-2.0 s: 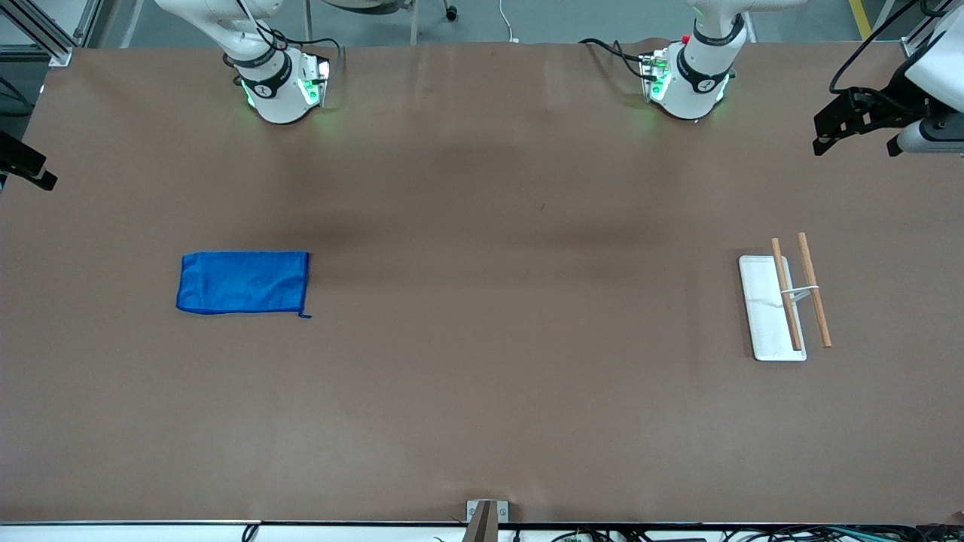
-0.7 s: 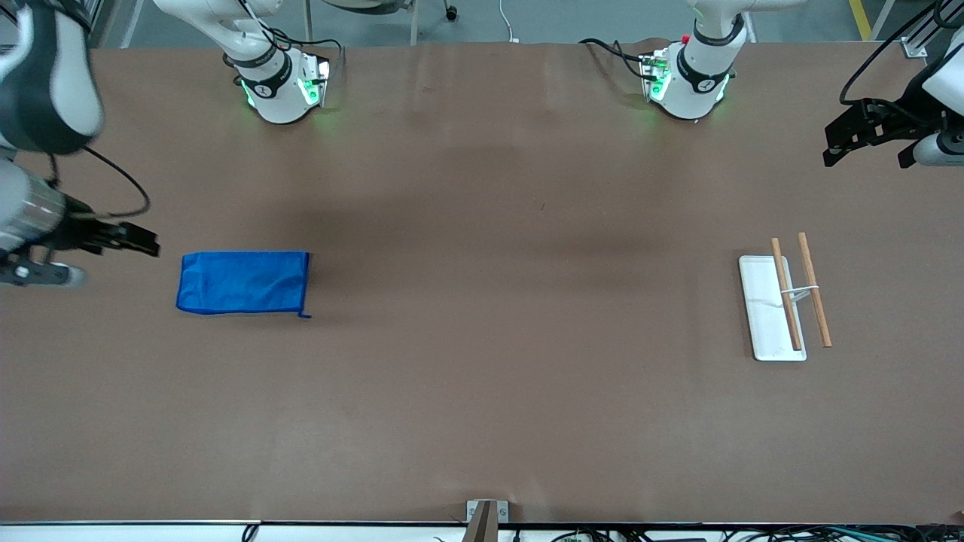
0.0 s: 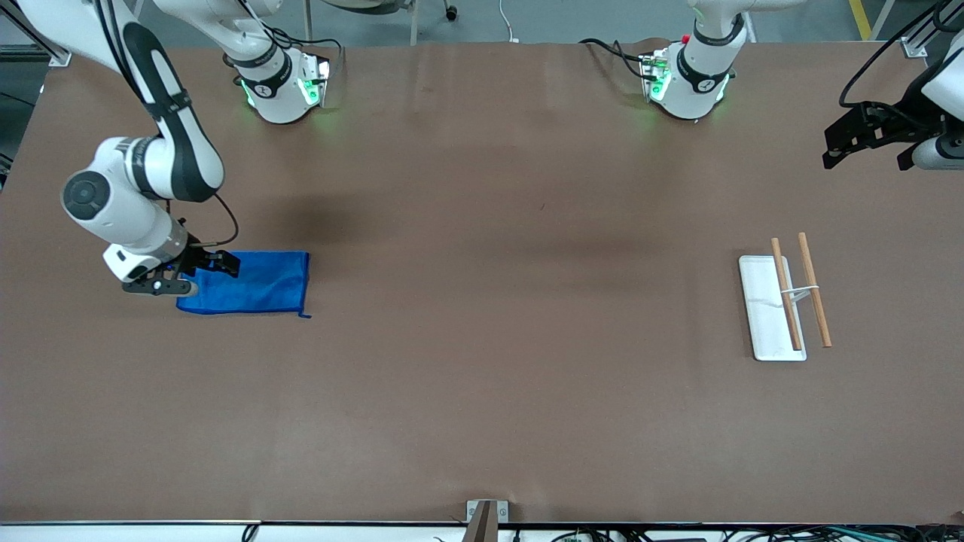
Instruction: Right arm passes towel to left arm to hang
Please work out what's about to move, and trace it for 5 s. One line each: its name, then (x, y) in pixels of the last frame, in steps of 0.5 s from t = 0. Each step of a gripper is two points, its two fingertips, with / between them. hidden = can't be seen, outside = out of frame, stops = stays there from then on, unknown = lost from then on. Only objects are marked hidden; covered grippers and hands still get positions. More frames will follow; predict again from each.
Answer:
blue towel: (244, 283) (244, 283) (244, 283) (237, 281) (218, 273) (235, 274) (329, 278) (418, 262) (485, 252) (526, 247) (528, 248)
robot's left gripper: (828, 163)/(896, 165) (827, 165)/(895, 166) (828, 167)/(896, 168) (822, 168)/(891, 171) (824, 175)/(893, 178) (771, 176)/(833, 187) (660, 226)/(698, 247) (618, 249)/(622, 266) (570, 258)/(549, 266) (555, 246)/(530, 254) (562, 253)/(540, 260)
robot's right gripper: (193, 272)/(233, 273) (210, 281)/(247, 282) (220, 282)/(251, 282) (233, 281)/(237, 281) (195, 268)/(198, 268) (221, 270)/(223, 270) (320, 274)/(322, 274) (411, 256)/(412, 255) (486, 242)/(487, 241) (521, 240)/(523, 240) (521, 241)/(522, 241)

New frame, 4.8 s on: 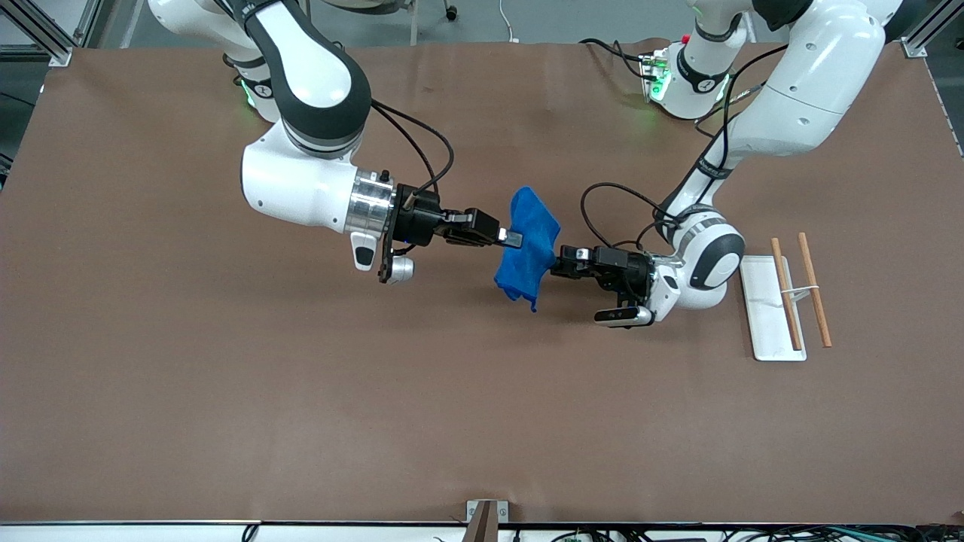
blue towel: (527, 248) (530, 248) (542, 256) (605, 273) (677, 282) (746, 280) (809, 287) (828, 292) (813, 294) (787, 296) (786, 295)
robot's left gripper: (561, 251)/(537, 258) (556, 254)/(540, 259) (562, 262)/(561, 262) (618, 266)/(618, 266) (698, 265)/(698, 265) (789, 264)/(790, 263) (876, 279)/(877, 279) (897, 289)/(898, 288) (895, 286)/(905, 283) (925, 289)/outside (929, 287)/outside
robot's right gripper: (521, 241)/(522, 241) (521, 241)/(522, 241) (521, 242)/(522, 241) (494, 258)/(507, 254) (356, 285)/(392, 280) (198, 292)/(245, 297) (64, 244)/(117, 256) outside/(57, 205) outside/(42, 197) stops

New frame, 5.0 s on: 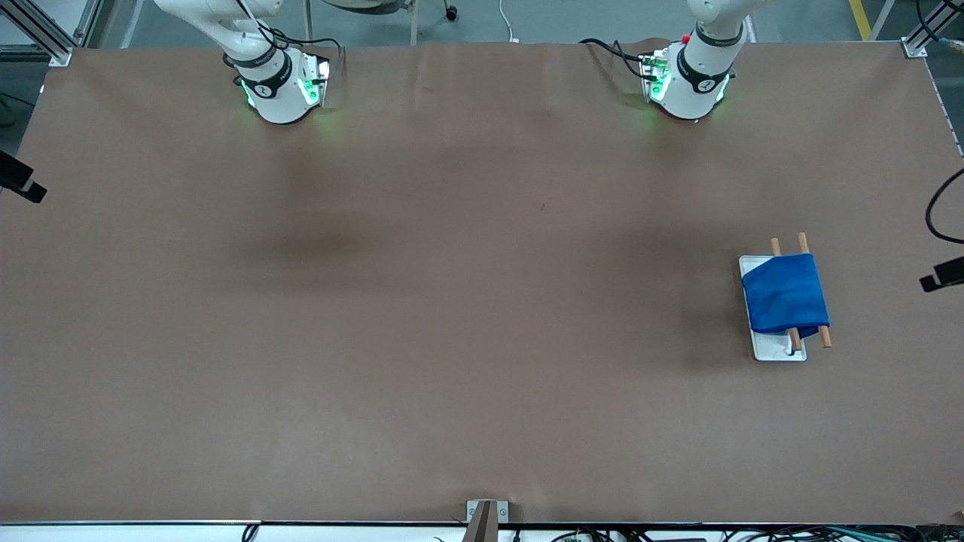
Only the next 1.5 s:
robot's left gripper: (928, 287)/outside (900, 246)/(961, 243) (847, 185)/(915, 186) (815, 148)/(881, 148)

